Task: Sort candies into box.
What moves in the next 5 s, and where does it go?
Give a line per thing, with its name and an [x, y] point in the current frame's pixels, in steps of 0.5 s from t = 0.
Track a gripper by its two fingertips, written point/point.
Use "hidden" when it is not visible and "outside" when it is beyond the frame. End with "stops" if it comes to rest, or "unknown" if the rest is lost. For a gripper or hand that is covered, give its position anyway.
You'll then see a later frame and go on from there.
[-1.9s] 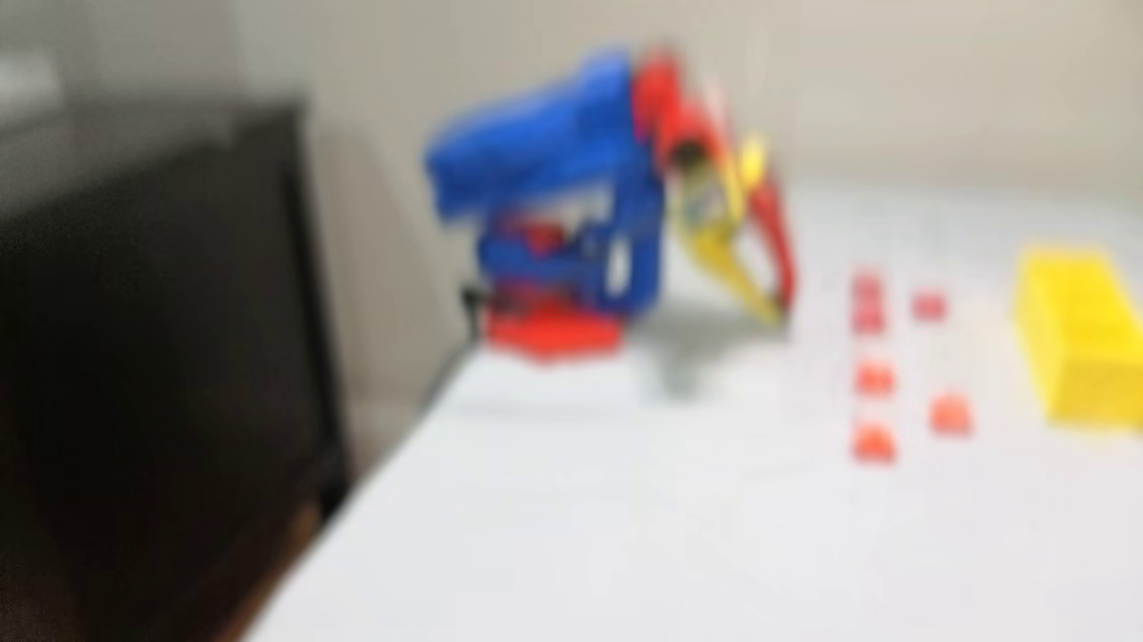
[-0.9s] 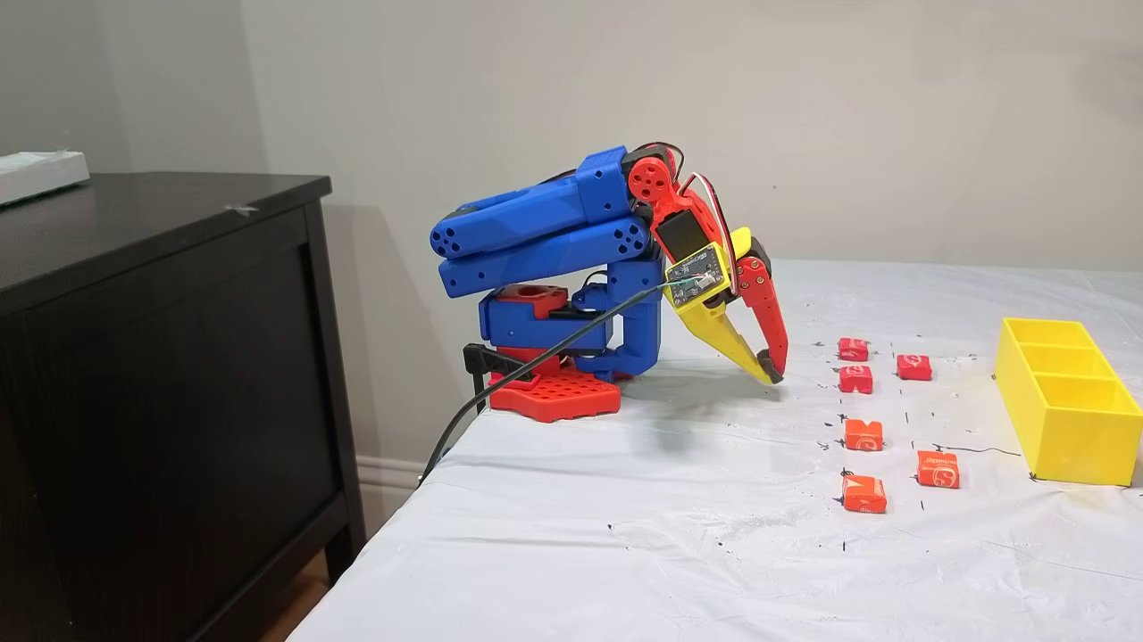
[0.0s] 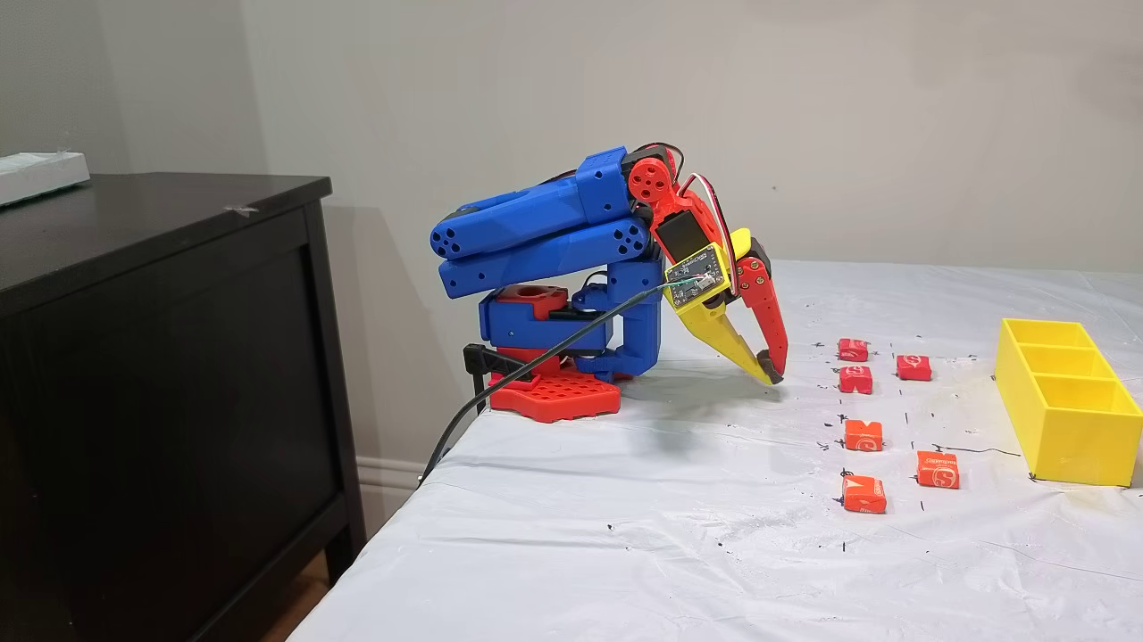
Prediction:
yellow and red gripper: [770, 385]/[779, 380] [770, 385]/[779, 380] [768, 387]/[777, 383] [775, 305]/[784, 300] [761, 291]/[770, 289] [789, 281]/[800, 279] [831, 284]/[841, 282] [848, 309]/[858, 309] [855, 327]/[864, 327] [848, 334]/[873, 333] [841, 338]/[874, 336]

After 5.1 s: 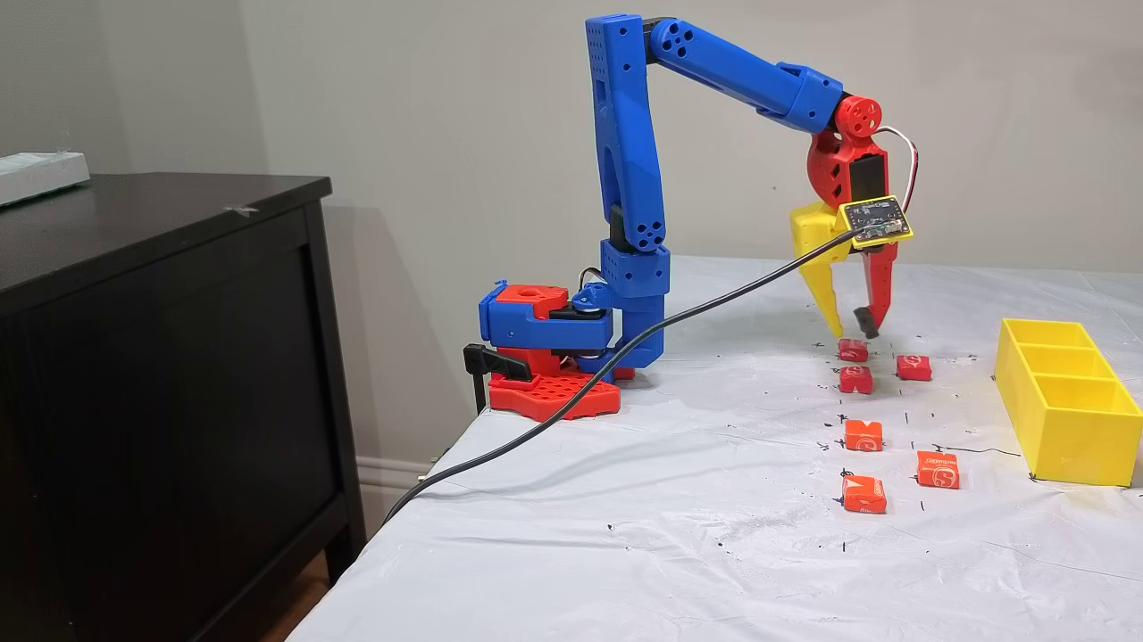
red wrapped candy: [854, 350] [854, 350] [854, 350] [854, 350] [852, 351] [891, 307] [980, 275] [1025, 287] [1052, 294] hidden hidden
yellow and red gripper: [839, 339]/[873, 337] [836, 344]/[875, 342] [833, 350]/[876, 347] [831, 355]/[877, 351] [834, 355]/[866, 351] [875, 314]/[907, 305] [964, 284]/[997, 269] [1010, 296]/[1042, 282] [1034, 307]/[1066, 294] [1026, 317]/[1057, 307] [1008, 320]/[1036, 314]

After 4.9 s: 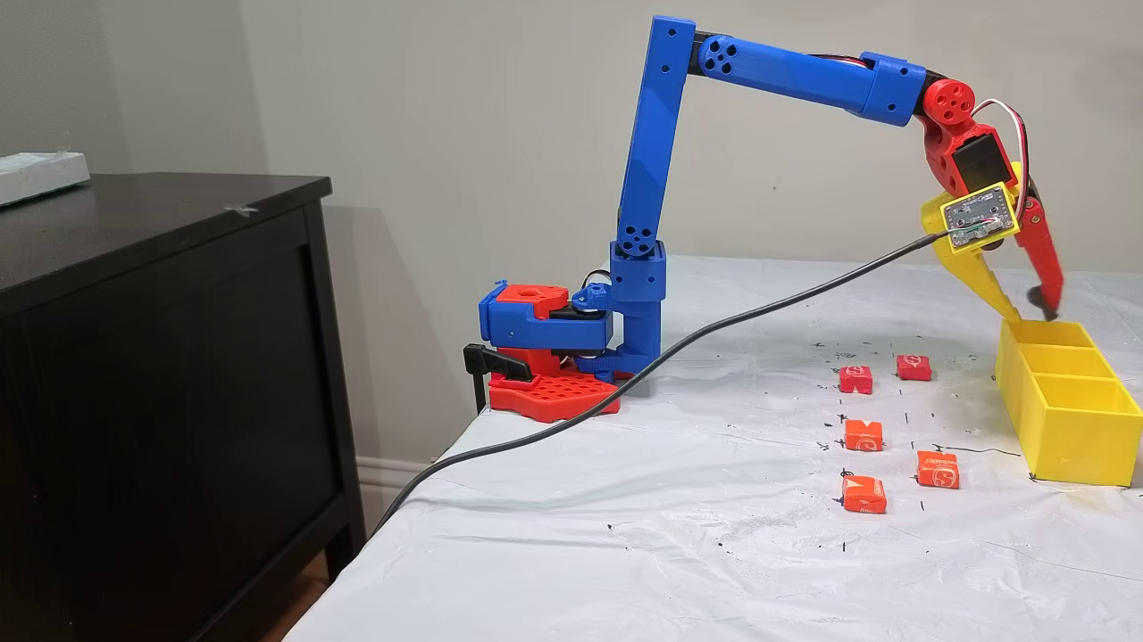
red wrapped candy: [914, 367] [914, 367] [914, 367] [914, 367] [914, 367] [914, 367] [916, 367] [946, 319] [1006, 301] [1046, 305] [1048, 327]
yellow and red gripper: [1020, 325]/[1050, 317] [960, 302]/[977, 298] [908, 313]/[933, 312] [885, 345]/[928, 345] [887, 360]/[936, 358] [888, 369]/[938, 366] [895, 372]/[933, 368] [927, 326]/[964, 317] [987, 309]/[1025, 297] [1028, 314]/[1065, 300] [1030, 336]/[1068, 324]

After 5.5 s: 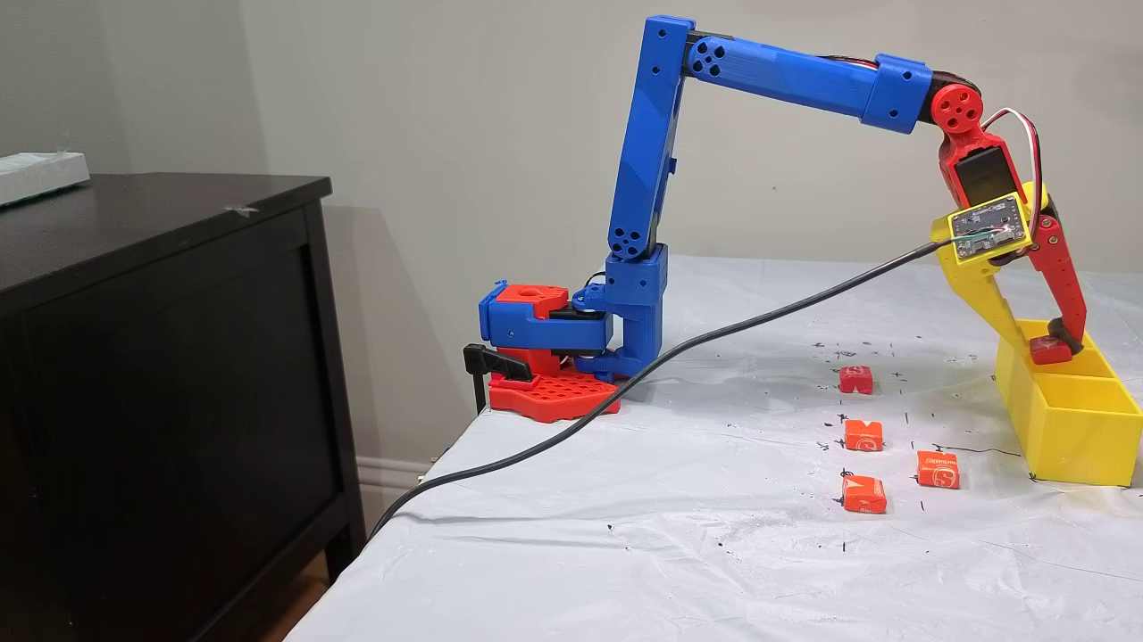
red wrapped candy: [855, 380] [855, 380] [855, 380] [855, 380] [855, 380] [854, 380] [890, 364] [949, 338] [1002, 340] [1050, 359] [1079, 371]
yellow and red gripper: [1032, 358]/[1070, 348] [1029, 357]/[1091, 344] [1032, 342]/[1045, 339] [936, 326]/[947, 325] [890, 352]/[920, 348] [844, 377]/[894, 372] [864, 373]/[917, 364] [929, 348]/[971, 335] [983, 350]/[1022, 334] [1030, 369]/[1071, 354] [1051, 381]/[1094, 369]

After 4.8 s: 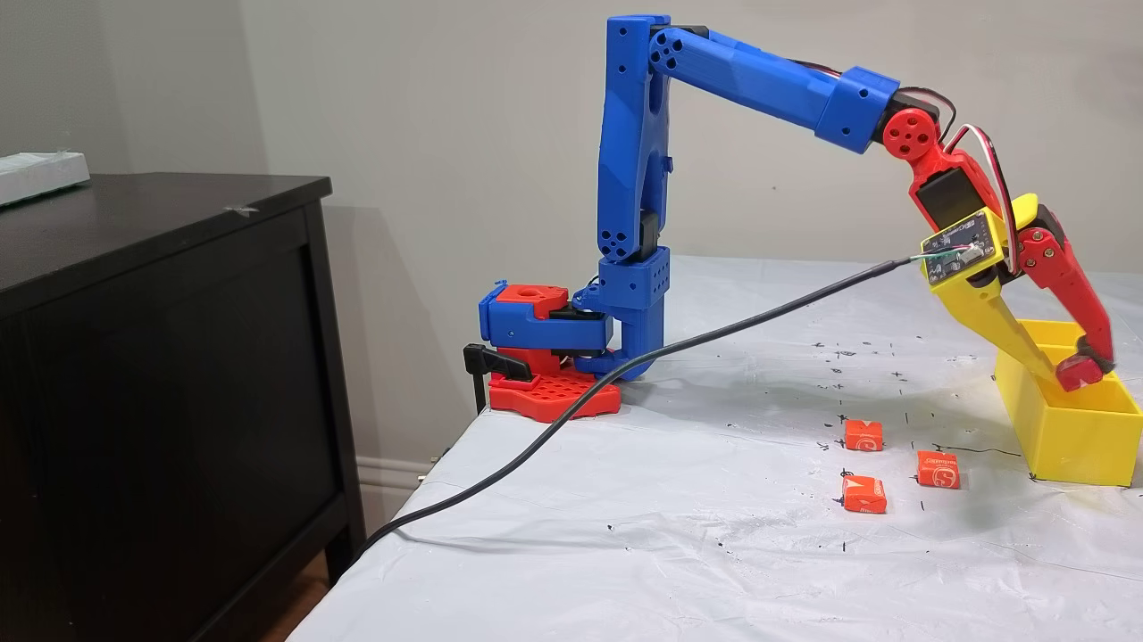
orange wrapped candy: [863, 435] [863, 435] [863, 435] [863, 435] [863, 435] [865, 435] [878, 415] [940, 315] [999, 281] [1026, 290] hidden
yellow and red gripper: [1057, 380]/[1100, 366] [1041, 382]/[1084, 374] [933, 359]/[952, 357] [871, 393]/[918, 391] [840, 425]/[912, 420] [844, 437]/[899, 433] [859, 426]/[901, 422] [923, 329]/[962, 314] [984, 297]/[1020, 277] [1012, 306]/[1048, 286] [1016, 310]/[1077, 277]

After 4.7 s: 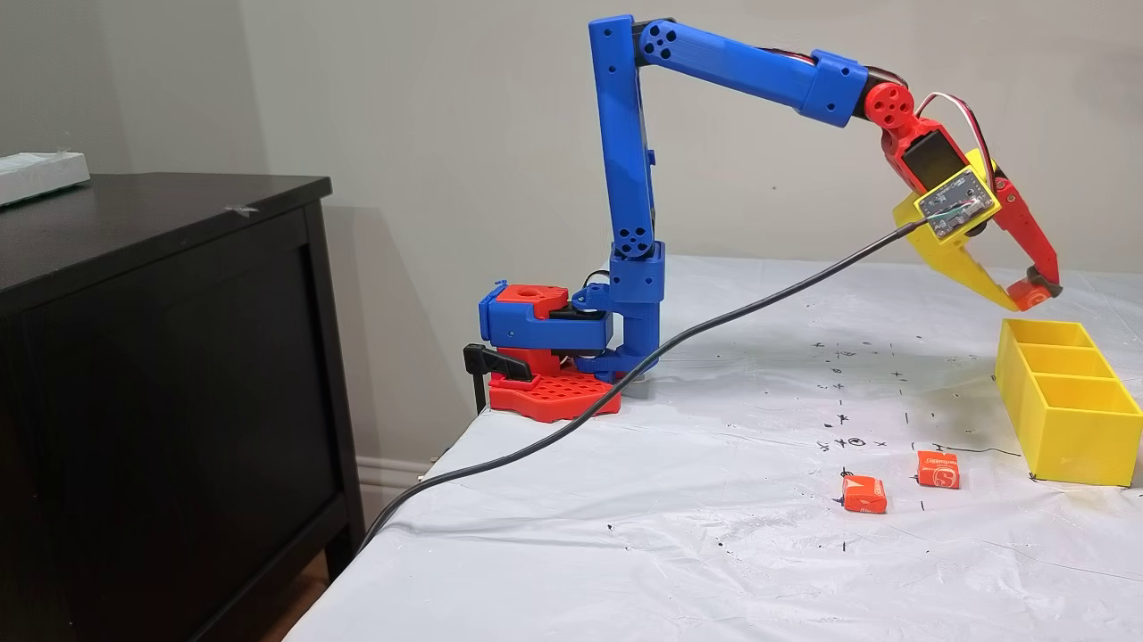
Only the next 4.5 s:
orange wrapped candy: [938, 469] [938, 469] [938, 469] [938, 469] [938, 469] [938, 469] [938, 469] [939, 469] [922, 444] [978, 344]
yellow and red gripper: [1014, 309]/[1052, 289] [1014, 311]/[1078, 278] [1002, 315]/[1035, 300] [966, 322]/[977, 317] [907, 371]/[928, 369] [905, 410]/[959, 411] [903, 448]/[990, 454] [911, 473]/[982, 478] [899, 454]/[949, 457] [958, 359]/[1006, 348]

